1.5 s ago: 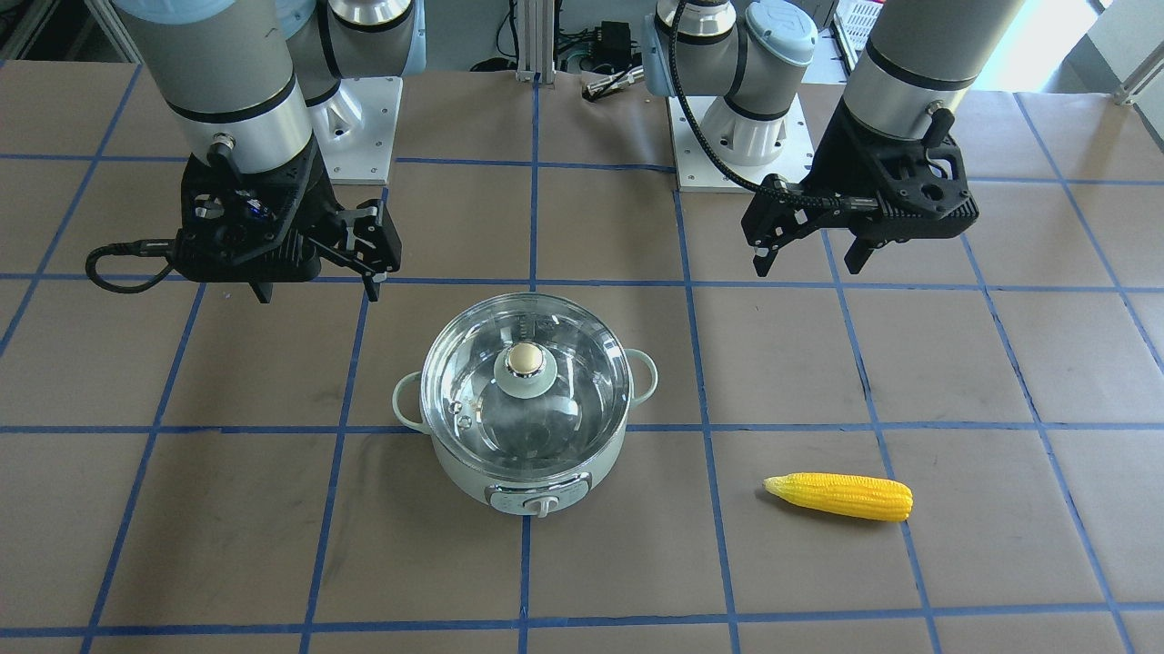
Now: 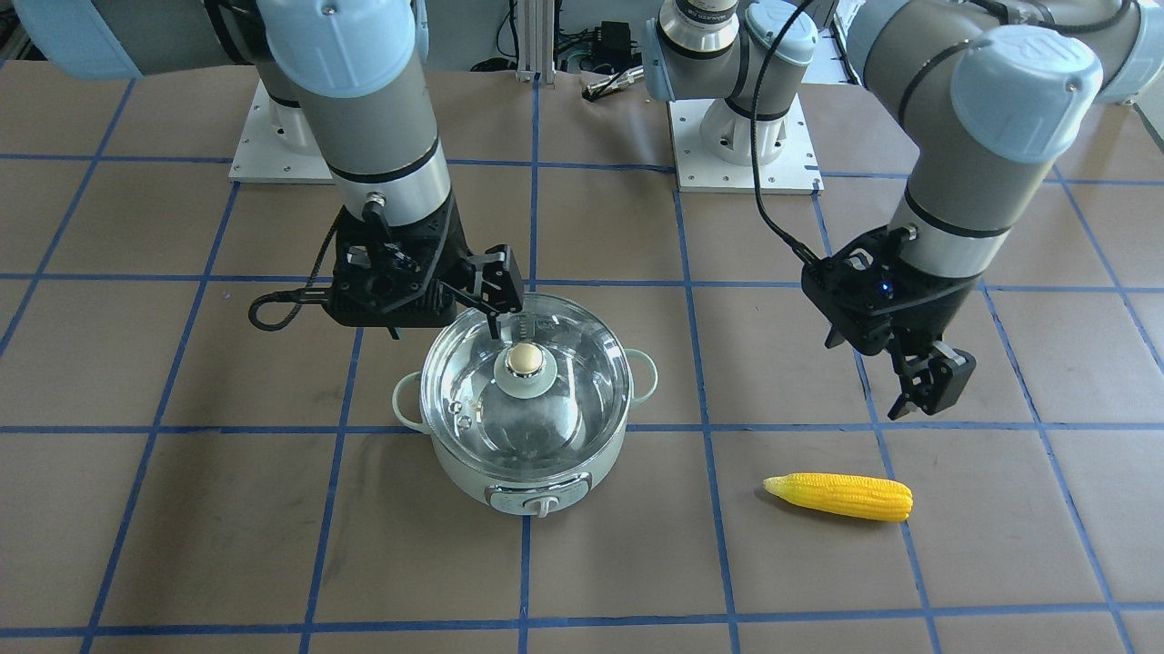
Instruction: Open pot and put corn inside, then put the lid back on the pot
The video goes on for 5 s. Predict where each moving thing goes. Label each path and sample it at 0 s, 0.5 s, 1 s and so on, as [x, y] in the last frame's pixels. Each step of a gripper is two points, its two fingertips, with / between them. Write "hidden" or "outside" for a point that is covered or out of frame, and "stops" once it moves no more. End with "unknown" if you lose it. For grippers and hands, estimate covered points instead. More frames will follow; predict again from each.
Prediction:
yellow corn cob: [840, 494] [840, 494] [840, 494] [840, 494] [840, 494] [840, 494] [844, 494] [864, 490] [884, 487] [892, 481] [867, 467]
robot's left gripper: [888, 406]/[828, 343] [935, 459]/[890, 390] [908, 480]/[875, 411] [883, 490]/[855, 423] [878, 512]/[856, 445] [869, 519]/[853, 451] [862, 520]/[848, 454] [860, 525]/[848, 467] [885, 515]/[878, 482] [933, 499]/[922, 464] [933, 479]/[920, 452]
robot's right gripper: [488, 333]/[397, 332] [468, 345]/[375, 347] [344, 279]/[245, 278] [302, 226]/[199, 223] [255, 231]/[151, 218] [275, 235]/[172, 219] [304, 228]/[203, 218] [312, 227]/[212, 219] [311, 228]/[211, 220] [305, 231]/[203, 225] [303, 232]/[201, 226]

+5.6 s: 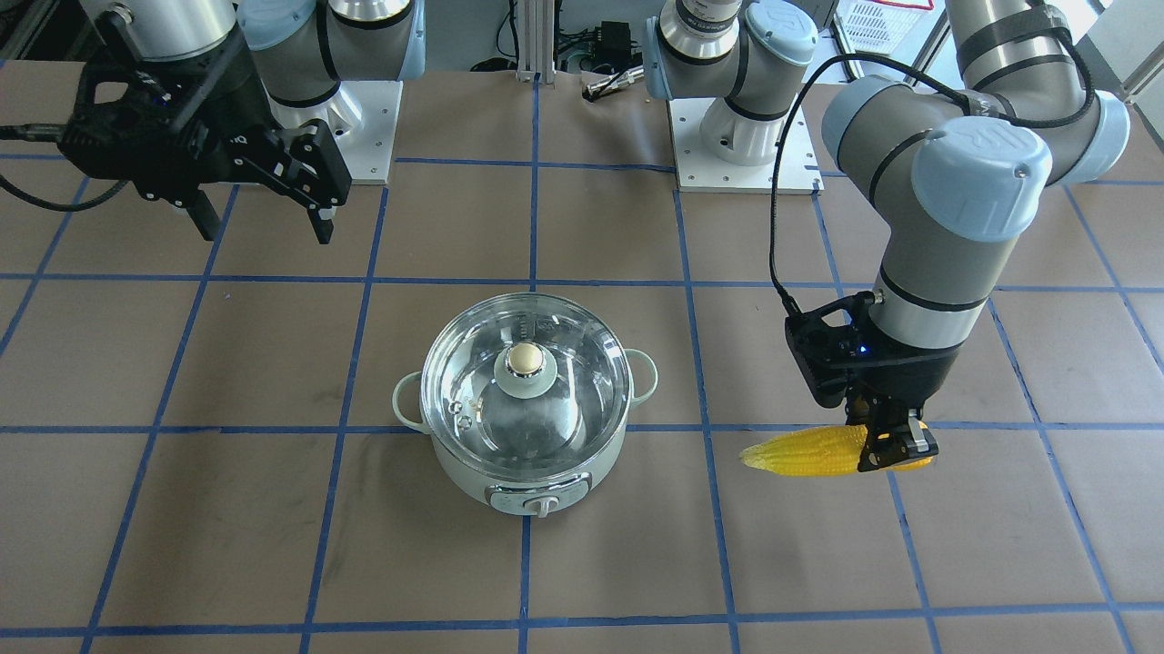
glass pot lid: [526, 380] [526, 380] [526, 380] [526, 380] [526, 380] [526, 380] [528, 381] [529, 381] [521, 373] [416, 362] [279, 350]
yellow corn cob: [838, 451] [834, 449] [830, 448] [827, 447] [826, 449] [826, 450] [826, 450] [826, 449] [824, 449] [753, 431] [659, 407]
robot's left gripper: [865, 468]/[851, 442] [857, 463]/[843, 437] [856, 464]/[842, 438] [853, 465]/[840, 439] [852, 467]/[838, 441] [852, 468]/[839, 442] [852, 467]/[838, 441] [852, 466]/[839, 440] [842, 464]/[828, 438] [775, 452]/[762, 427] [656, 421]/[649, 397]
robot's right gripper: [329, 246]/[225, 243] [488, 317]/[394, 310] [571, 357]/[488, 350] [563, 355]/[486, 349] [567, 365]/[490, 359] [565, 370]/[492, 362] [552, 373]/[506, 368] [549, 372]/[508, 368] [503, 353]/[458, 350] [318, 340]/[269, 340] [207, 329]/[156, 331]

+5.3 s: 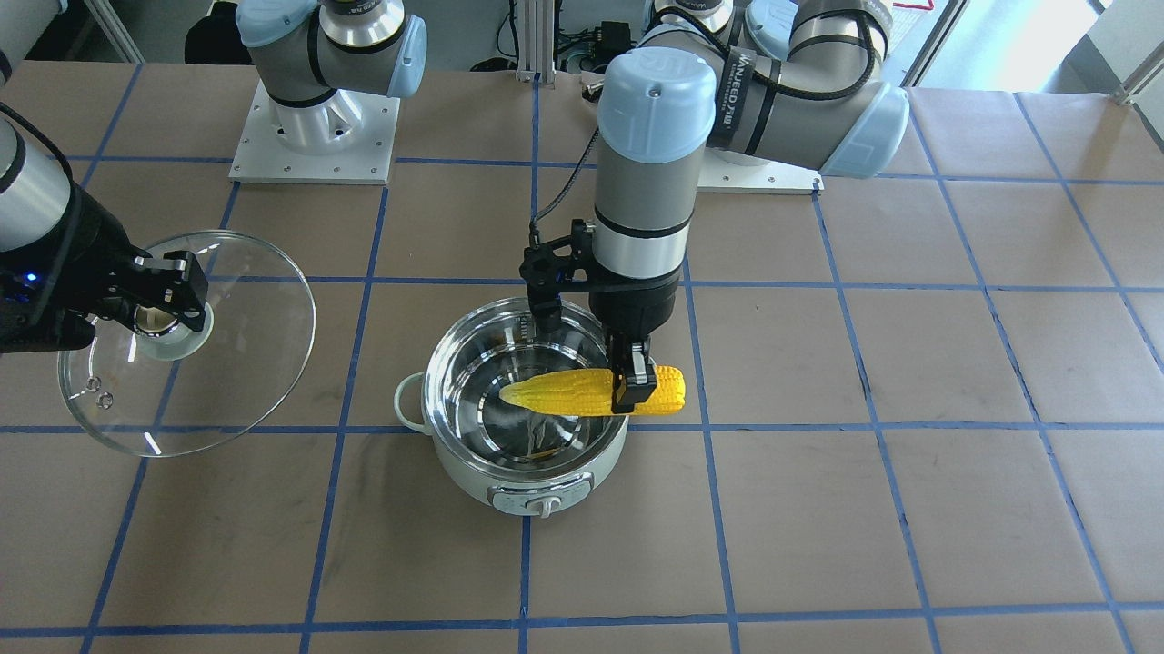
glass pot lid: [186, 342] [184, 342] [191, 341] [216, 339] [240, 337] [343, 338] [491, 341] [539, 348] [542, 358] stops
yellow corn cob: [595, 391] [553, 384] [525, 383] [529, 393] [533, 403] stops
robot's left gripper: [594, 404]/[590, 381] [547, 398]/[546, 376] [546, 405]/[544, 367] [551, 404]/[546, 346] [604, 388]/[581, 331] [731, 395]/[663, 346] [785, 354]/[698, 330] [817, 325]/[732, 320] [830, 325]/[746, 323] [834, 294]/[749, 293] [837, 274]/[751, 273]
robot's right gripper: [190, 324]/[140, 327] [191, 325]/[140, 327] [192, 325]/[142, 328] [195, 322]/[145, 324] [272, 320]/[223, 319] [428, 320]/[381, 317] [553, 324]/[508, 322] [563, 336]/[521, 334] [558, 350]/[517, 348] stops

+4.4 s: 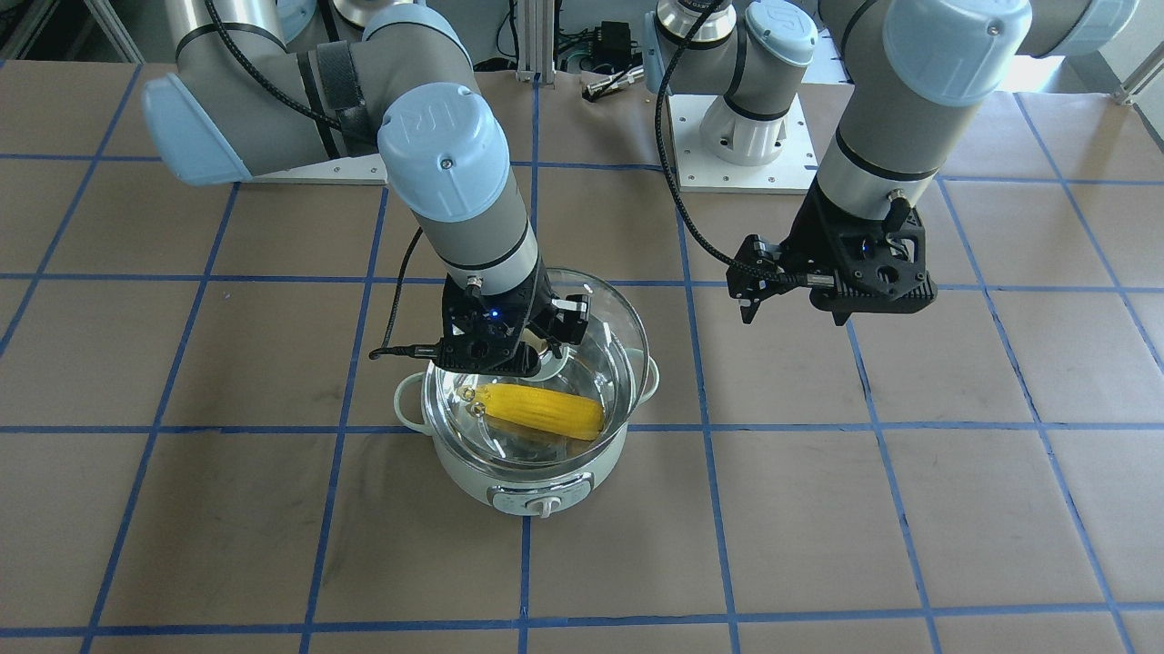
robot's left gripper: [832, 307]/[748, 305] [837, 275]/[751, 274] [837, 275]/[751, 273] [836, 277]/[750, 276] stops
robot's right gripper: [557, 354]/[516, 351] [554, 356]/[512, 355] [551, 355]/[510, 354] [545, 358]/[503, 356] [546, 358]/[505, 356] [545, 359]/[503, 357] [548, 358]/[499, 356] [559, 359]/[488, 357] [557, 360]/[490, 358] [546, 363]/[505, 361] [547, 367]/[506, 366]

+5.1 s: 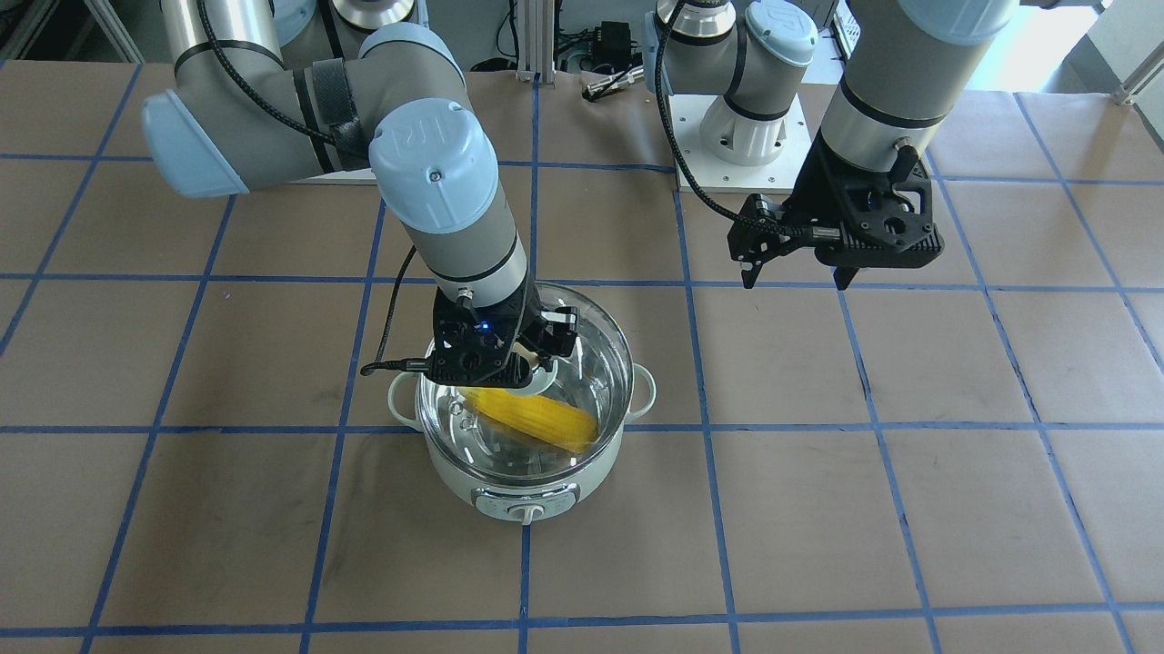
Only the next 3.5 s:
robot's right gripper: [547, 367]/[505, 366] [545, 369]/[503, 369] [545, 372]/[503, 371] [552, 372]/[492, 371] [545, 378]/[470, 377] [404, 326]/[317, 332] [316, 226]/[215, 229] [315, 216]/[212, 219]

